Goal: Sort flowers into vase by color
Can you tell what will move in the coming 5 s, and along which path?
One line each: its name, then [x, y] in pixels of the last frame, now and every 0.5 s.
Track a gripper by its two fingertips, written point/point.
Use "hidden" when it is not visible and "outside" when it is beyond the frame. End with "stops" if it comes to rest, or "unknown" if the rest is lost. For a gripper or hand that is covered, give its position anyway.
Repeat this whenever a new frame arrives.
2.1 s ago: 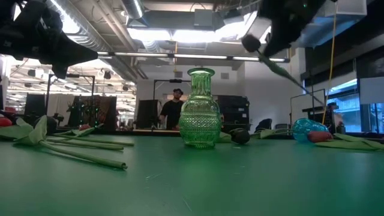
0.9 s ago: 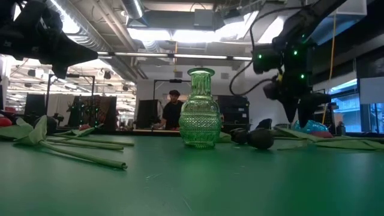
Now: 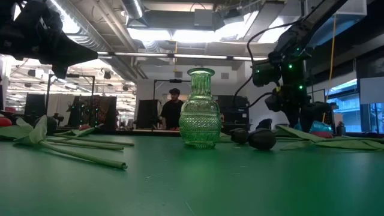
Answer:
blue glass vase: [313, 131] [315, 131] [317, 132] [300, 121] [282, 111] [269, 98] [276, 107] [294, 125] stops
black tulip: [265, 134] [266, 135] [265, 134] [249, 113] [233, 92] [228, 64] [249, 65] [266, 83] [266, 83] [263, 81] [273, 78]
robot's right gripper: [305, 135]/[295, 130] [302, 135]/[295, 131] [309, 134]/[299, 130] [303, 134]/[297, 131] [276, 114]/[275, 113] [254, 75]/[257, 75] [274, 94]/[280, 95] [288, 113]/[295, 113] [289, 116]/[298, 115] [289, 119]/[301, 117] [292, 117]/[301, 115]

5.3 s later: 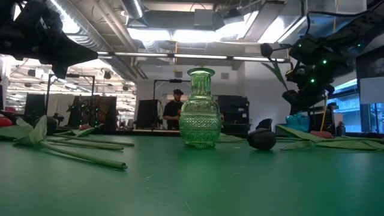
black tulip: [227, 138] [227, 138] [227, 138] [227, 138] [227, 138] [227, 138] [227, 138] [227, 138] [227, 139] [231, 71] [294, 35]
robot's right gripper: [292, 114]/[301, 111] [294, 111]/[304, 107] [301, 101]/[311, 98] [316, 80]/[321, 84] [317, 63]/[316, 72] [245, 84]/[248, 88] [211, 124]/[217, 124] [207, 140]/[212, 139] [211, 143]/[211, 142] [210, 67]/[210, 67] outside

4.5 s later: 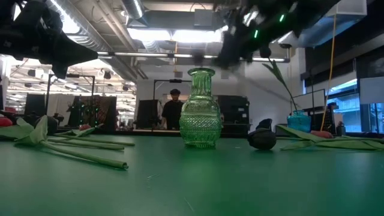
black tulip: [231, 71] [294, 35] [291, 47] [288, 58] [286, 67] [284, 75] [283, 80] [285, 82] stops
robot's right gripper: [210, 67]/[210, 67] outside [285, 26]/[285, 26] [288, 35]/[288, 35] [282, 50]/[283, 50] [278, 65]/[284, 67] [285, 69]/[294, 72] [283, 59]/[292, 63] [274, 71]/[274, 77] [304, 130]/[297, 131] [292, 142]/[285, 142]

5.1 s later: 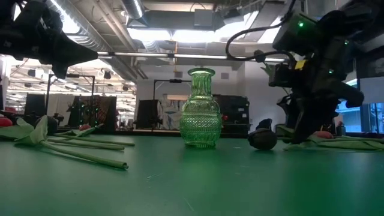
black tulip: [301, 139] [294, 133] [291, 51] [303, 36] [297, 49] [293, 60] [292, 69] [294, 79] [295, 86] [297, 88] [298, 90]
robot's right gripper: [293, 144]/[285, 143] [286, 141]/[286, 141] [272, 34]/[272, 34] [293, 22]/[294, 22] [294, 37]/[294, 37] [287, 44]/[287, 44] [283, 50]/[284, 50] [291, 66]/[292, 66] [286, 75]/[295, 75] [289, 71]/[299, 73] [279, 65]/[286, 68]

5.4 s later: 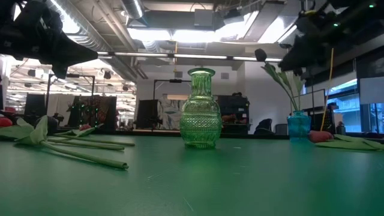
black tulip: [54, 143] [54, 143] [54, 143] [54, 143] [54, 143] [54, 143] [54, 143] [56, 143] [72, 143] [104, 148] [122, 154]
robot's left gripper: [97, 56]/[97, 56] [97, 56]/[97, 55] [97, 56]/[97, 56] [97, 24]/[97, 23] [103, 32]/[102, 31] outside [38, 95]/[38, 94] [31, 130]/[36, 126] [47, 134]/[60, 125] [92, 116]/[95, 110] [109, 101]/[109, 99]
robot's right gripper: [278, 66]/[281, 71] [296, 95]/[298, 100] [279, 92]/[281, 98] [273, 87]/[275, 93] [269, 85]/[271, 89] [274, 87]/[273, 91] [273, 87]/[271, 89] [273, 88]/[271, 90] [273, 87]/[271, 90] [268, 78]/[266, 82] [270, 34]/[264, 44]

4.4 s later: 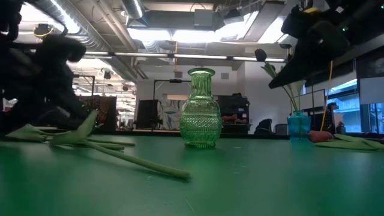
black tulip: [101, 147] [118, 153] [129, 156] [129, 156] [129, 156] [130, 156] [120, 132] [111, 76] hidden [259, 17] [252, 13]
robot's left gripper: [82, 126]/[88, 118] [110, 107]/[111, 106] [93, 89]/[93, 88] [94, 92]/[94, 91] [96, 89]/[97, 89] [97, 99]/[98, 98] [98, 104]/[98, 103] [89, 75]/[90, 74] [109, 40]/[109, 34] [175, 2]/outside outside
robot's right gripper: [271, 85]/[270, 87] [271, 39]/[265, 48] [229, 39]/[228, 50] [171, 50]/[183, 62] [91, 108]/[127, 117] [87, 138]/[113, 142] [105, 150]/[106, 150] [138, 16]/[138, 16] outside outside outside

